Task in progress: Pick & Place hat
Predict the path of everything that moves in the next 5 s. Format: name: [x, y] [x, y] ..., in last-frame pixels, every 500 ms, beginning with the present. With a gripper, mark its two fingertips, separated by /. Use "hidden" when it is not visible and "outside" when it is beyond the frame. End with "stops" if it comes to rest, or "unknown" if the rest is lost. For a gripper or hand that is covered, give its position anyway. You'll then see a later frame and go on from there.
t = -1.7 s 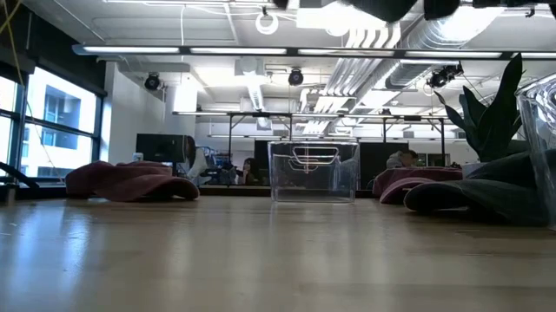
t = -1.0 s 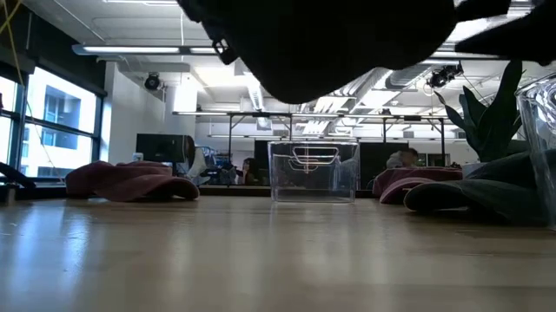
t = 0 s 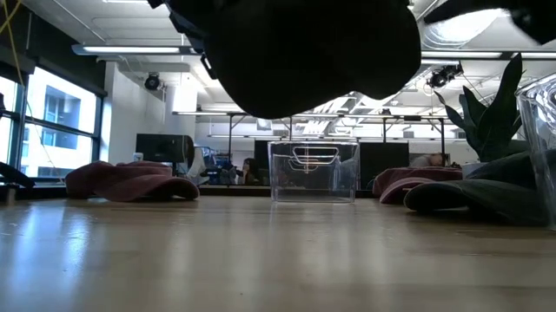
black baseball cap: [308, 43] [310, 38] [316, 37] [324, 39] [331, 41] [334, 62] [332, 97] [321, 127] [316, 140] [320, 141] [321, 141]
robot's left gripper: [228, 44]/[228, 44] [234, 40]/[234, 40] [237, 44]/[237, 43] [226, 92]/[220, 79] [180, 116]/[171, 107] [179, 97]/[175, 91] [199, 97]/[202, 95] [204, 101]/[208, 99] [229, 88]/[234, 85] [249, 86]/[255, 87] [242, 92]/[248, 95]
robot's right gripper: [422, 20]/outside [387, 3]/outside outside outside outside [328, 18]/[329, 18] [330, 63]/[331, 63] [331, 92]/[332, 92] [324, 111]/[326, 112] [340, 106]/[341, 106] [317, 112]/[319, 112]

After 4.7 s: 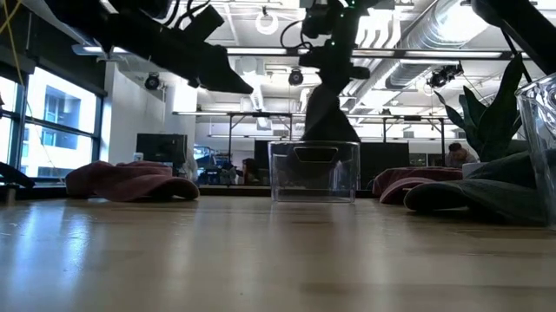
black baseball cap: [323, 139] [319, 143] [315, 147] [311, 151] [313, 149] [315, 144] [315, 143] [307, 151] [291, 158] stops
robot's left gripper: [246, 88]/[252, 90] [241, 93]/[248, 96] [240, 97]/[246, 100] [240, 99]/[246, 102] [239, 102]/[244, 105] [237, 96]/[242, 97] [236, 94]/[241, 94] [231, 99]/[236, 100] [227, 103]/[232, 104] [222, 105]/[227, 107] [221, 105]/[226, 107]
robot's right gripper: [326, 104]/[328, 105] [311, 118]/[315, 119] [319, 121]/[323, 117] [301, 109]/[292, 101] [309, 117]/[308, 116] [319, 91]/[319, 91] [320, 114]/[322, 114] [294, 112]/[299, 115] [298, 115]/[306, 117] [284, 126]/[292, 126] [287, 143]/[290, 143]

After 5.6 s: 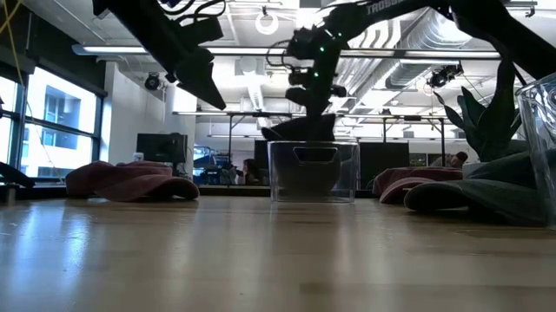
black baseball cap: [304, 154] [302, 152] [301, 150] [309, 143] [309, 151] stops
robot's left gripper: [220, 104]/[225, 107] [208, 111]/[213, 115] [199, 115]/[204, 120] [199, 112]/[205, 117] [205, 109]/[212, 113] [206, 108]/[213, 112] [208, 107]/[215, 111] [208, 108]/[215, 111] [214, 108]/[220, 110] [249, 91]/[258, 92] [269, 102]/[277, 98]
robot's right gripper: [310, 124]/[311, 124] [308, 123]/[309, 122] [300, 111]/[300, 111] [329, 109]/[329, 109] [329, 120]/[329, 121] [320, 127]/[320, 127] [319, 129]/[323, 130] [322, 106]/[333, 110] [314, 98]/[317, 100] [326, 124]/[335, 118] [339, 121]/[343, 120]

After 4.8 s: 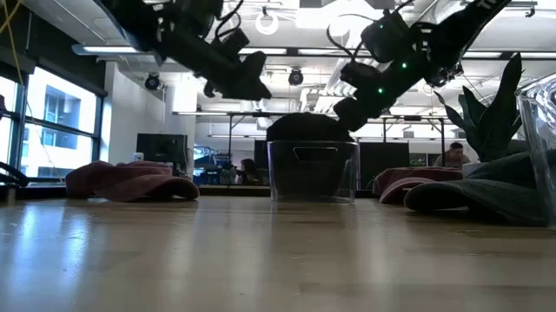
robot's left gripper: [261, 98]/[271, 96] [287, 108]/[294, 106] [282, 123]/[286, 123] [284, 143]/[289, 146] [270, 131]/[276, 134] [262, 126]/[270, 125] [264, 125]/[272, 124] [283, 114]/[290, 113] [262, 131]/[271, 132] [265, 131]/[273, 132] [281, 116]/[289, 114]
robot's right gripper: [335, 130]/[344, 125] [333, 115]/[333, 115] [340, 120]/[340, 120] [325, 139]/[325, 139] [339, 134]/[339, 134] [328, 125]/[328, 125] [312, 121]/[315, 120] [307, 132]/[311, 130] [308, 125]/[311, 124] [315, 133]/[316, 132] [329, 133]/[333, 132]

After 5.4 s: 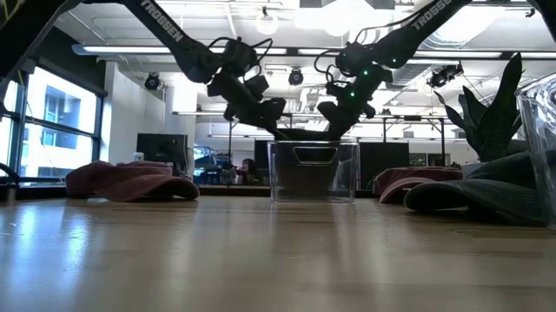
robot's left gripper: [265, 124]/[275, 125] [269, 124]/[279, 124] [272, 102]/[280, 101] [252, 92]/[259, 92] [244, 96]/[251, 96] [226, 92]/[233, 92] [227, 72]/[229, 63] [186, 66]/[178, 59] outside outside outside
robot's right gripper: [329, 134]/[332, 134] [311, 111]/[313, 111] [306, 129]/[308, 129] [309, 127]/[313, 127] [311, 130]/[314, 131] [310, 92]/[312, 93] [347, 62]/[347, 62] [384, 22]/[384, 22] [375, 31]/[374, 32] [363, 33]/[363, 33] [346, 10]/[346, 10]

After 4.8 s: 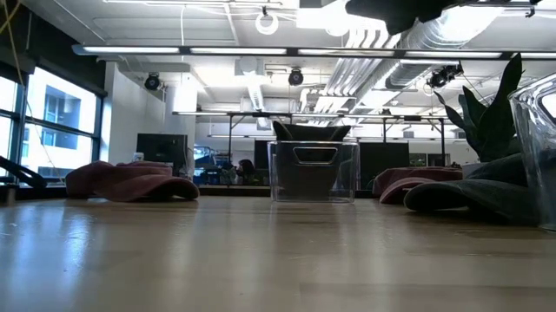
maroon baseball cap: hidden hidden hidden [35, 100] [96, 93] [156, 87] [214, 91] [288, 97] [291, 66] [294, 35] [308, 10]
robot's left gripper: outside outside outside outside outside outside outside outside [175, 58]/[172, 78] [222, 100]/[222, 134] [218, 45]/[227, 77]
robot's right gripper: [347, 9]/[347, 9] [349, 10]/[349, 10] outside outside outside outside [262, 8]/[263, 18] [267, 40]/[268, 40] outside outside outside

